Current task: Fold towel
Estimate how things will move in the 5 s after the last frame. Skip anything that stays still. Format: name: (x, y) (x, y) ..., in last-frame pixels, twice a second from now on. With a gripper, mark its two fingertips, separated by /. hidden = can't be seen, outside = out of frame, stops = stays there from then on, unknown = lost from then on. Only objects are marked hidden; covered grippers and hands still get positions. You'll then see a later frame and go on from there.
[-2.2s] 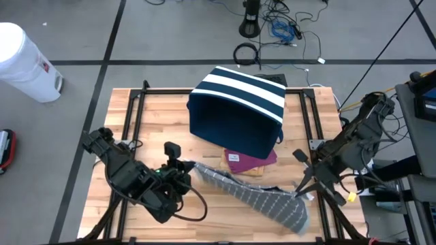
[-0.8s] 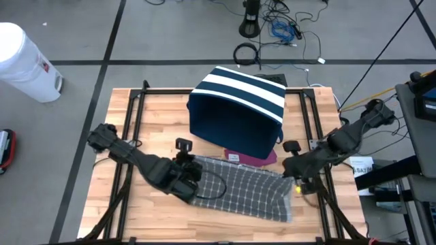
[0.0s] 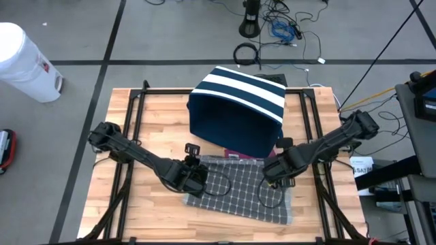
robot's left gripper: (199, 158)/(199, 158) (196, 154)/(196, 154) (189, 154)/(189, 154) (193, 153)/(193, 153) (195, 154)/(195, 154) (195, 155)/(195, 155) (193, 153)/(193, 153) (198, 154)/(198, 154) stops
robot's right gripper: (282, 162)/(282, 162) (288, 157)/(288, 154) (286, 165)/(286, 159) (281, 175)/(281, 169) (279, 170)/(279, 164) (275, 160)/(275, 155) (278, 155)/(278, 155) (280, 159)/(280, 158) (279, 168)/(280, 162) (277, 168)/(278, 161) (282, 173)/(283, 165)

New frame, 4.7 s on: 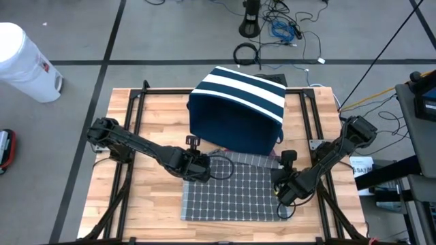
robot's right gripper: (278, 169)/(279, 161) (281, 171)/(281, 163) (270, 166)/(271, 159) (255, 171)/(256, 163) (278, 161)/(279, 154) (250, 170)/(253, 162) (228, 165)/(231, 159) (231, 159)/(235, 154) (239, 156)/(244, 150) (253, 156)/(257, 150) (263, 155)/(268, 150)

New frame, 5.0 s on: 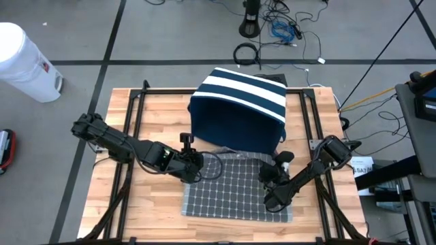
gray checkered towel: (237, 185) (238, 185) (239, 186) (240, 188) (240, 193) (239, 196) stops
robot's left gripper: (201, 152)/(201, 152) (201, 152)/(201, 152) (201, 153)/(201, 153) (201, 155)/(201, 155) (198, 168)/(198, 168) (195, 186)/(195, 186) (194, 197)/(194, 197) (193, 200)/(193, 201) (191, 207)/(188, 214) (196, 199)/(194, 209) (207, 193)/(205, 202)
robot's right gripper: (263, 155)/(268, 150) (269, 158)/(273, 152) (273, 156)/(277, 153) (277, 156)/(277, 156) (284, 170)/(284, 170) (283, 196)/(283, 196) (279, 208)/(279, 208) (277, 213)/(277, 212) (277, 219)/(276, 213) (281, 225)/(280, 216) (275, 221)/(275, 211)

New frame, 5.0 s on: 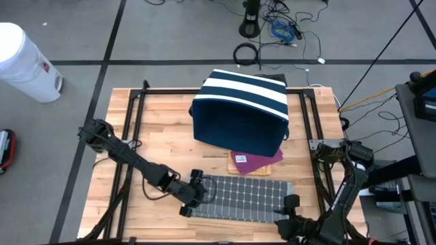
robot's left gripper: (207, 193)/(205, 202) (215, 187)/(213, 196) (220, 184)/(217, 193) (220, 183)/(217, 193) (218, 182)/(215, 192) (220, 179)/(217, 188) (225, 186)/(222, 195) (230, 191)/(227, 199) (230, 189)/(227, 198) (230, 186)/(228, 195) (229, 185)/(226, 194)
robot's right gripper: (275, 221)/(275, 211) (263, 214)/(264, 205) (243, 223)/(241, 214) (231, 222)/(226, 214) (235, 206)/(229, 199) (251, 184)/(247, 177) (268, 192)/(266, 186) (278, 191)/(276, 185) (284, 189)/(284, 182) (288, 187)/(287, 181) (287, 192)/(287, 191)

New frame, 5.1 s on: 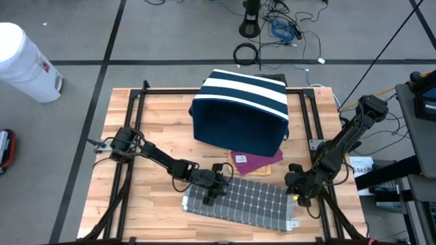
gray checkered towel: (239, 201) (238, 201) (233, 197) (225, 195) (219, 194) (215, 194) (211, 194) (210, 195) stops
robot's left gripper: (229, 185)/(227, 193) (229, 184)/(227, 192) (230, 183)/(228, 191) (232, 179)/(231, 187) (237, 180)/(235, 189) (214, 173)/(213, 182) (200, 171)/(200, 180) (188, 170)/(189, 179) (181, 177)/(181, 186) stops
robot's right gripper: (287, 193)/(287, 193) (282, 195)/(282, 195) (270, 186)/(270, 186) (255, 174)/(255, 174) (237, 172)/(237, 172) (225, 169)/(225, 169) (218, 165)/(218, 165) (204, 179)/(204, 179) (195, 178)/(195, 178) (198, 193)/(195, 183) (208, 198)/(204, 185)

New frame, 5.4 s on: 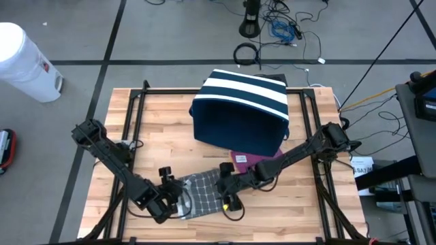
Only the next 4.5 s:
robot's left gripper: (182, 180)/(184, 189) (178, 196)/(180, 206) (185, 199)/(187, 207) (192, 194)/(194, 202) (198, 196)/(198, 199) (200, 208)/(200, 208) (194, 217)/(194, 217) (194, 216)/(194, 216) (193, 203)/(193, 203) (201, 194)/(201, 194)
robot's right gripper: (216, 197)/(214, 185) (218, 196)/(216, 184) (219, 196)/(217, 185) (218, 196)/(216, 185) (219, 193)/(217, 182) (226, 194)/(225, 183) (226, 197)/(224, 186) (224, 208)/(220, 197) (228, 206)/(225, 195) (238, 195)/(237, 185)

